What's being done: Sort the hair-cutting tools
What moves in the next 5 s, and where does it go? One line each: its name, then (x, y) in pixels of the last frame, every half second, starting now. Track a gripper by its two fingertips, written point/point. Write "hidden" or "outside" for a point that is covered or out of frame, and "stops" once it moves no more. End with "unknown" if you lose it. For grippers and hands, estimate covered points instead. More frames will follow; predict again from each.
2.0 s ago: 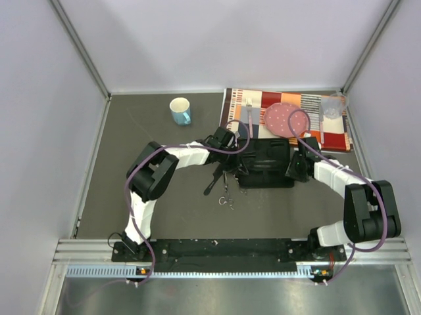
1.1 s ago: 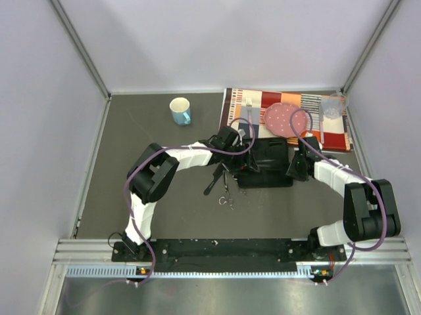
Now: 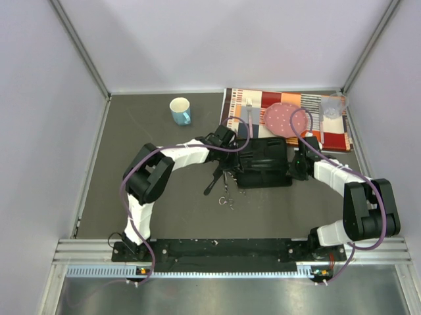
black comb: (216, 175) (216, 175) (216, 175) (216, 175) (216, 175) (216, 174) (209, 171) (200, 167) (196, 165) stops
robot's left gripper: (240, 172)/(243, 172) (243, 172)/(246, 172) (238, 172)/(251, 170) (213, 173)/(229, 173) (199, 184)/(214, 186) (204, 181)/(214, 185) (212, 182)/(212, 182) (211, 192)/(211, 192) (191, 190)/(203, 192) (178, 165)/(196, 162) (175, 155)/(186, 154)
robot's right gripper: (288, 175)/(291, 176) (288, 175)/(291, 176) (288, 175)/(291, 176) (288, 169)/(295, 173) (287, 162)/(295, 165) (285, 166)/(293, 170) (282, 169)/(290, 172) (269, 175)/(277, 177) (264, 176)/(274, 179) (259, 177)/(270, 179) (258, 176)/(268, 178)

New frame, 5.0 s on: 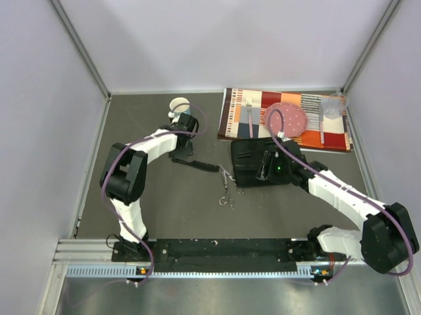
black comb: (196, 165) (194, 169) (201, 178) (206, 182) stops
robot's left gripper: (175, 156)/(186, 155) (175, 166)/(184, 165) (189, 184)/(199, 185) (189, 194)/(202, 195) (193, 191)/(207, 192) (200, 192)/(211, 191) (208, 188)/(213, 187) (207, 188)/(213, 188) (209, 188)/(211, 188) stops

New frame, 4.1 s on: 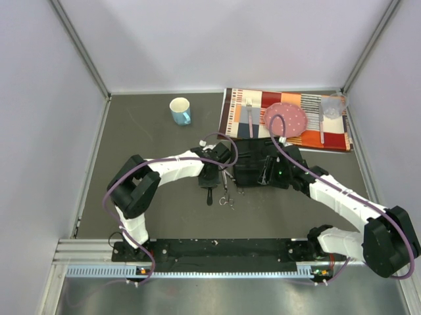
robot's left gripper: (209, 188)/(211, 188) (209, 188)/(211, 188) (206, 189)/(208, 189) (203, 189)/(207, 189) (201, 192)/(207, 192) (205, 192)/(207, 192) (204, 191)/(206, 191) (199, 191)/(206, 191) (202, 193)/(206, 193) stops

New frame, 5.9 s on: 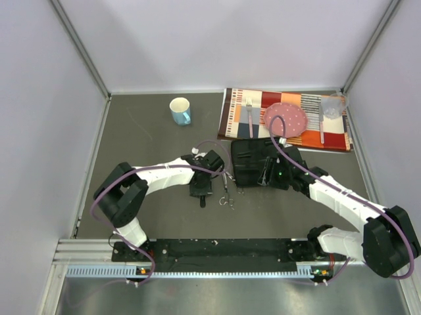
robot's left gripper: (199, 196)/(206, 196) (202, 199)/(205, 199) (202, 199)/(204, 199) (200, 199)/(202, 200) (193, 195)/(198, 195) (205, 198)/(206, 197) (177, 189)/(183, 186) (150, 183)/(162, 174) (143, 184)/(160, 172) (141, 186)/(157, 173) (137, 187)/(153, 173)
robot's right gripper: (259, 181)/(270, 184) (259, 181)/(269, 183) (259, 181)/(269, 183) (259, 181)/(269, 183) (248, 186)/(259, 187) (222, 193)/(233, 191) (210, 189)/(221, 186) (206, 198)/(217, 193) (208, 201)/(215, 197) stops

